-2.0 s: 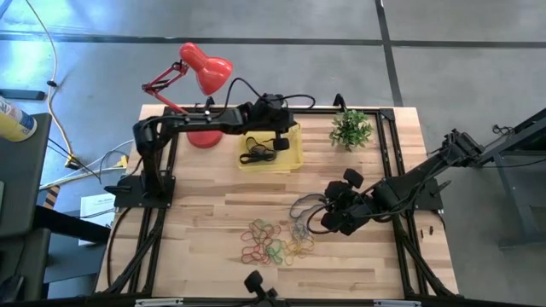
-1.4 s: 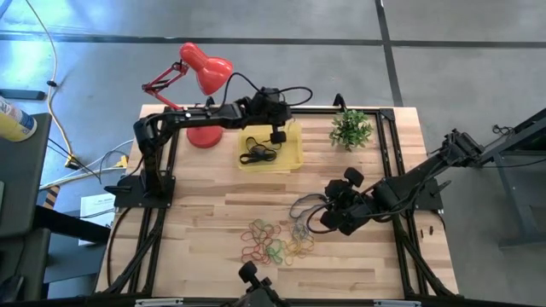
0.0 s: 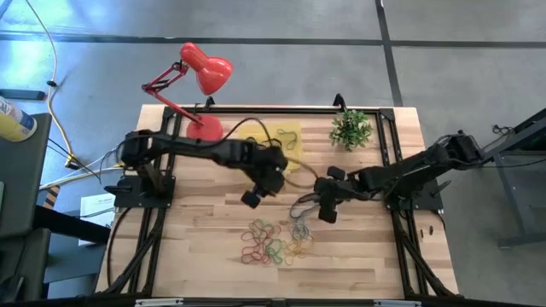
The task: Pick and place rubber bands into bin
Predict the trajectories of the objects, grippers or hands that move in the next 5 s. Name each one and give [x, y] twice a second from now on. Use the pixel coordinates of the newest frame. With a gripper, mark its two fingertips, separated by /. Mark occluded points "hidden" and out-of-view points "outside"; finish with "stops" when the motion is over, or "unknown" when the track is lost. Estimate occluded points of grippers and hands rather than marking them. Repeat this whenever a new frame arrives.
large blue rubber band: [307, 205] [307, 205] [306, 205] [298, 193] [288, 178] [281, 159] [284, 127] [278, 134] stops
robot's left gripper: [279, 189]/[275, 195] [266, 193]/[263, 200] [229, 185]/[229, 193] [206, 180]/[208, 188] [206, 180]/[207, 188] [204, 182]/[206, 189] [206, 183]/[208, 190] stops
robot's right gripper: [315, 201]/[317, 194] [315, 195]/[315, 188] [313, 199]/[313, 192] [312, 195]/[312, 195] [295, 179]/[295, 179] [284, 136]/[284, 136] [287, 114]/[287, 114] [282, 126]/[282, 126] [284, 127]/[284, 127] [285, 131]/[286, 127] [288, 139]/[290, 131]

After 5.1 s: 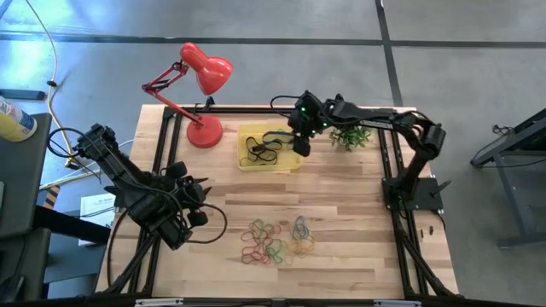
thin blue rubber band: [299, 227] [299, 227] [299, 227] [299, 227] [299, 227] [299, 227] [299, 227] [299, 227] [298, 225] [297, 218] [291, 187]
robot's right gripper: [289, 143]/[291, 135] [303, 190]/[301, 183] [301, 224]/[299, 216] [302, 224]/[301, 217] [302, 218]/[302, 211] [302, 222]/[302, 215] [299, 224]/[299, 217] [297, 224]/[297, 218] [297, 220]/[297, 220] [292, 211]/[292, 211] [279, 178]/[279, 178]

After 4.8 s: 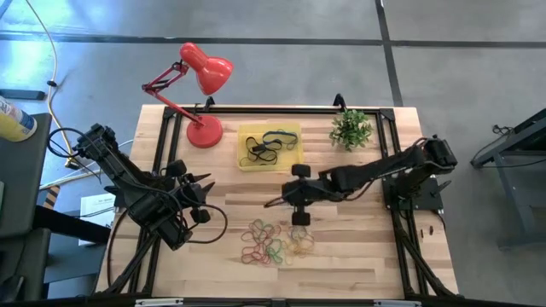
thin blue rubber band: [295, 209] [286, 153] [283, 146] [281, 138] stops
robot's right gripper: [284, 197]/[284, 197] [284, 141]/[284, 141] [284, 124]/[284, 124] [283, 129]/[284, 128] [283, 134]/[285, 128] [290, 173]/[289, 167] [299, 216]/[296, 210] [292, 226]/[289, 220] [297, 227]/[295, 221] [301, 228]/[300, 225] [303, 227]/[303, 227]

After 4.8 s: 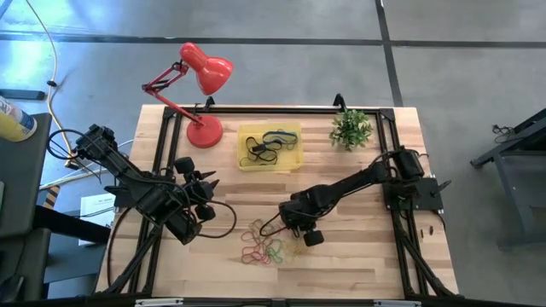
thin blue rubber band: [297, 232] [297, 232] [299, 229] [302, 205] [307, 175] [302, 165] [297, 154] [292, 144] [284, 136] stops
yellow rubber band: [292, 252] [292, 250] [294, 246] [300, 217] [304, 185] [300, 190] [296, 195] [292, 200] stops
yellow rubber band: [301, 243] [301, 242] [301, 238] [303, 211] [306, 182] stops
robot's right gripper: [301, 226]/[301, 226] [303, 227]/[303, 226] [305, 222]/[304, 222] [299, 198]/[299, 198] [299, 170]/[299, 170] [299, 174]/[299, 174] [297, 178]/[297, 178] [289, 136]/[289, 136] [280, 128]/[280, 128] [284, 126]/[284, 126] [283, 128]/[284, 126]

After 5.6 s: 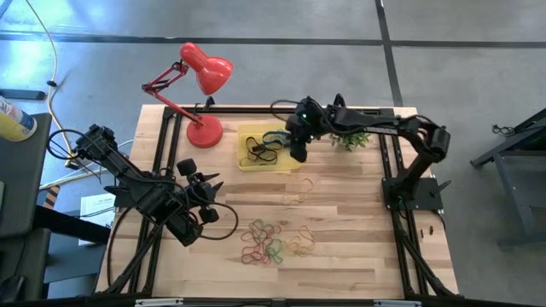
red rubber band: [266, 230] [266, 230] [266, 230] [266, 230] [266, 230] [266, 230] [266, 230] [266, 230] [267, 230] [271, 228] [275, 205]
robot's left gripper: [220, 174]/[223, 181] [230, 196]/[229, 204] [254, 208]/[249, 214] [264, 216]/[259, 221] [261, 217]/[256, 223] [260, 222]/[256, 228] [261, 225]/[257, 230] [259, 227]/[255, 232] [260, 230]/[260, 231] [266, 223]/[266, 223] [286, 194]/[286, 194]
robot's right gripper: [284, 146]/[285, 141] [296, 183]/[295, 176] [303, 204]/[301, 197] [314, 210]/[315, 202] [321, 204]/[322, 199] [320, 196]/[321, 192] [319, 194]/[320, 190] stops

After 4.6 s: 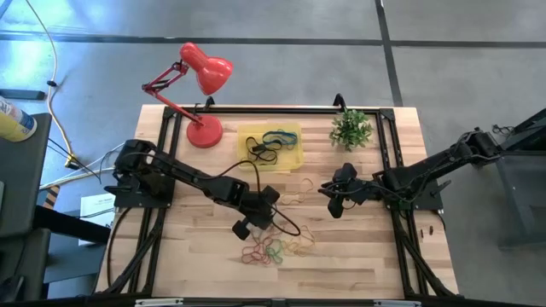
red rubber band: [271, 228] [276, 200] [282, 172] [286, 150] [287, 155] stops
robot's left gripper: [269, 220]/[269, 220] [290, 186]/[290, 186] [295, 139]/[295, 139] [292, 131]/[292, 131] [290, 144]/[290, 144] [288, 148]/[286, 153] [276, 179]/[271, 184] [264, 214]/[260, 218] [253, 235]/[251, 240] stops

